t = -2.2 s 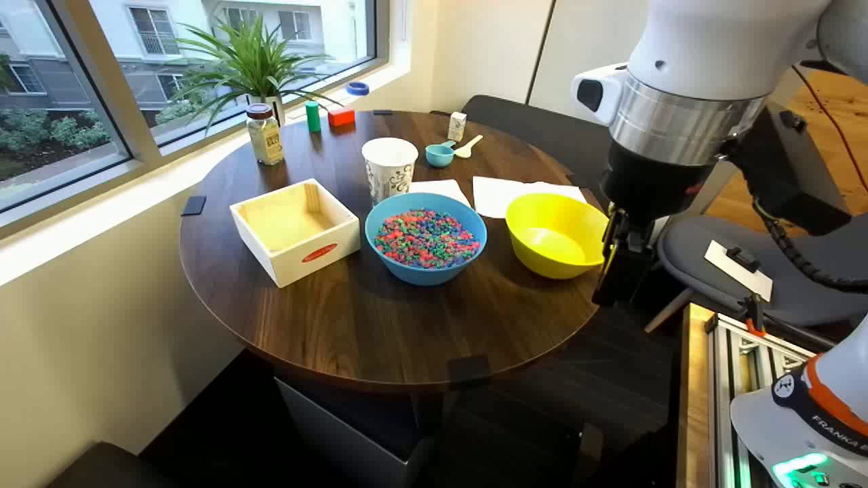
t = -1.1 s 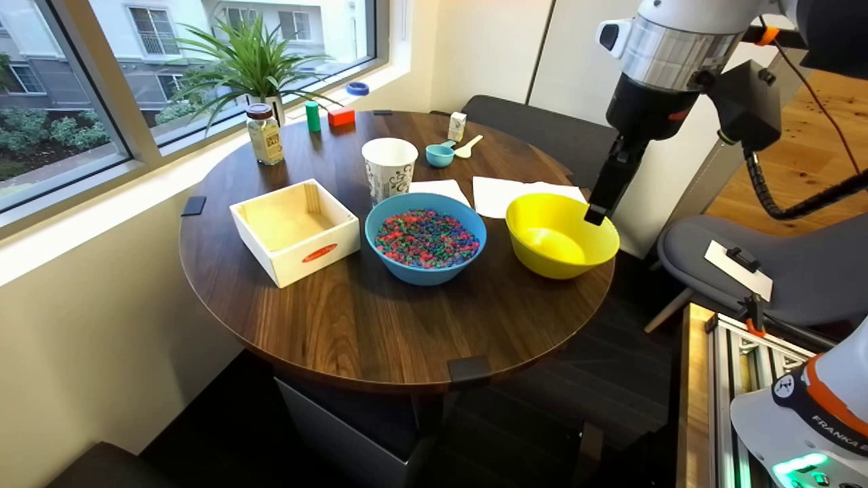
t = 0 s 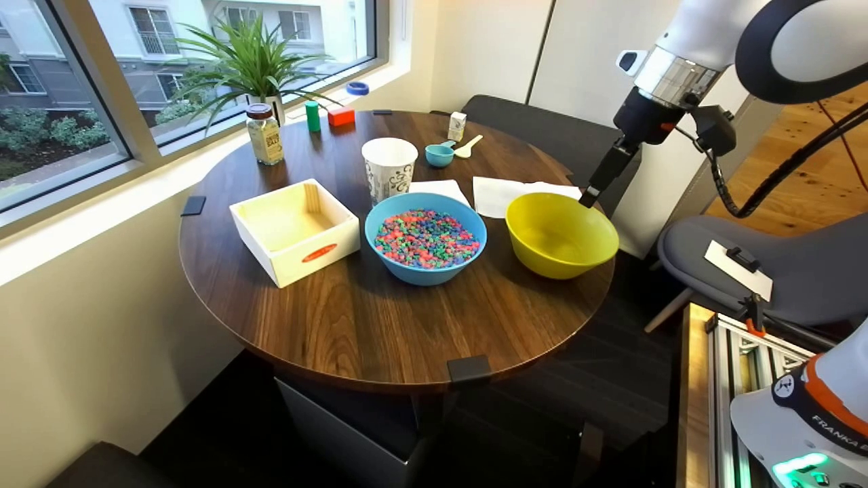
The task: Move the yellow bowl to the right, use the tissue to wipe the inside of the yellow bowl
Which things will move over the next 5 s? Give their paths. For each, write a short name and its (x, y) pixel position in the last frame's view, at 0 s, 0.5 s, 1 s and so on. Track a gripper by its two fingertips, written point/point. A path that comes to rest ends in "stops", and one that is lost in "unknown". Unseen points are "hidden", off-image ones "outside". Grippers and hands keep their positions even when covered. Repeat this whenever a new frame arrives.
yellow bowl: (562, 236) (561, 236) (560, 239) (560, 233) (565, 214) (576, 177) (568, 153) (557, 133) (551, 137) (540, 147) (528, 152)
gripper: (599, 186)/(585, 205) (583, 199)/(572, 215) (573, 217)/(568, 223) (570, 216)/(569, 217) (576, 196)/(575, 196) (592, 167)/(591, 167) (596, 136)/(595, 136) (586, 141)/(584, 140) (580, 146)/(578, 145) (570, 156)/(568, 155) (558, 160)/(556, 159)

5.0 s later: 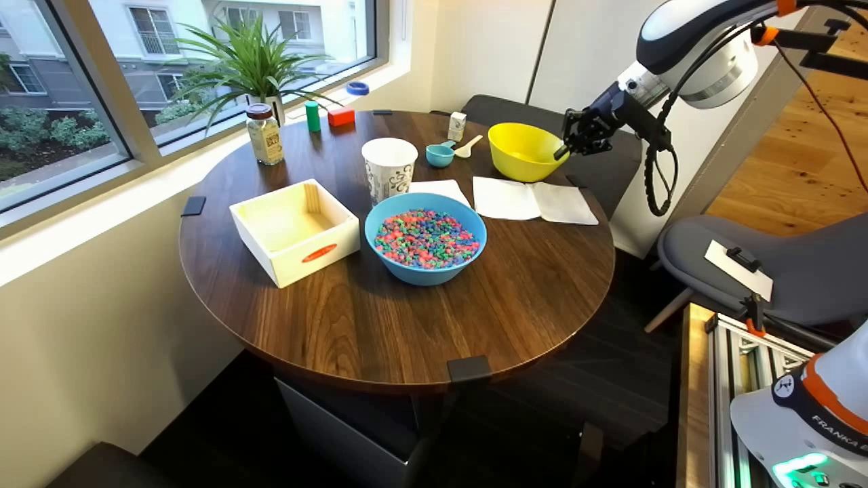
yellow bowl: (528, 152) (517, 151) (513, 158) (508, 166) (508, 171) (511, 175) stops
white tissue: (533, 201) (533, 201) (537, 208) (541, 216) (545, 223) (549, 229) (553, 235) stops
gripper: (558, 160)/(556, 159) (548, 158)/(546, 157) (543, 164)/(541, 163) (541, 171)/(540, 170) (539, 176)/(537, 176) (548, 194)/(537, 192) (560, 203)/(530, 204) (573, 183)/(539, 189) (591, 183)/(555, 193) (605, 207)/(571, 222) (592, 219)/(563, 234)

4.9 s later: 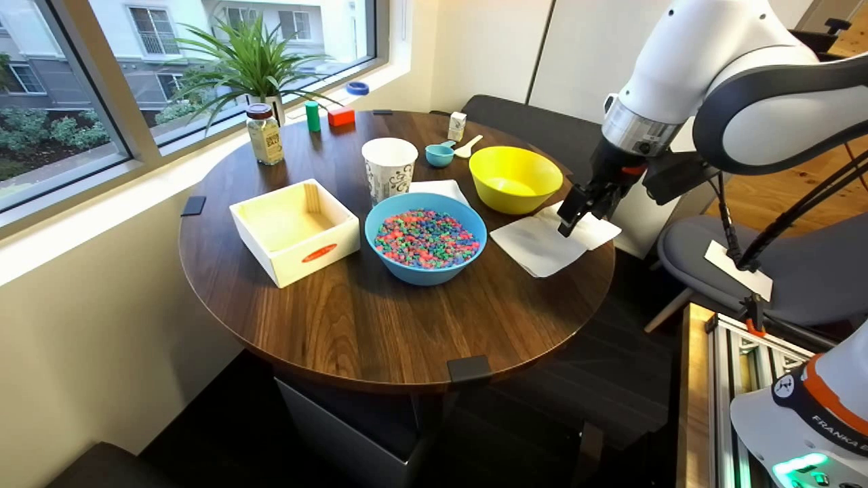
white tissue: (555, 237) (556, 237) (564, 233) (572, 228) (579, 189) (565, 131) (526, 137) (518, 163) (515, 172) (503, 166) (515, 171)
gripper: (594, 217)/(564, 233) (575, 233)/(562, 241) (571, 243)/(570, 243) (591, 228)/(591, 228) (610, 169)/(609, 169) (598, 108)/(598, 108) (553, 123)/(553, 123) (538, 158)/(538, 158) (535, 179)/(534, 179) (507, 155)/(506, 155) (518, 181)/(518, 181)

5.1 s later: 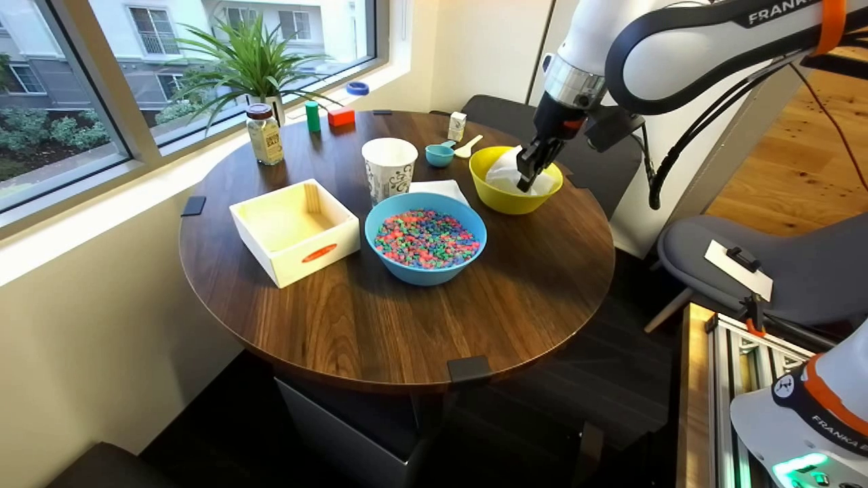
white tissue: (518, 172) (502, 165) (507, 169) (522, 178) (523, 178) (523, 178) (521, 177) (508, 172) (519, 165) (535, 159) (551, 153)
gripper: (523, 188)/(523, 189) (505, 177)/(504, 177) (502, 168)/(502, 168) (524, 197)/(524, 197) (501, 180)/(501, 180) (507, 168)/(507, 168) (523, 197)/(523, 197) (501, 176)/(500, 176) (518, 175)/(518, 175) (532, 158)/(532, 158) (567, 133)/(567, 134)

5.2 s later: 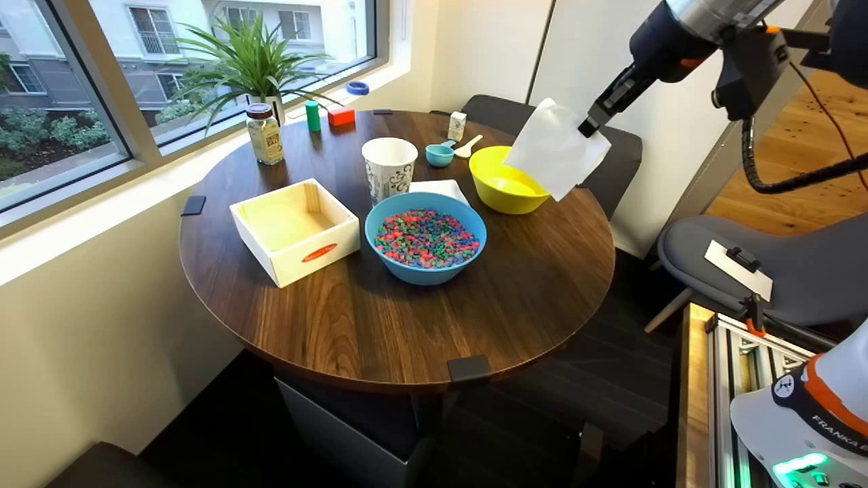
white tissue: (557, 150) (589, 185) (579, 216) (559, 227) (540, 238) (560, 228) (559, 230) (552, 237) (544, 244) stops
gripper: (584, 131)/(584, 131) (619, 162)/(619, 162) (601, 192)/(601, 192) (571, 212)/(570, 212) (552, 221)/(552, 221) (579, 205)/(579, 205) (596, 199)/(596, 200) (562, 208)/(561, 208) (545, 218)/(532, 230) (553, 211)/(520, 238) (568, 181)/(528, 206)

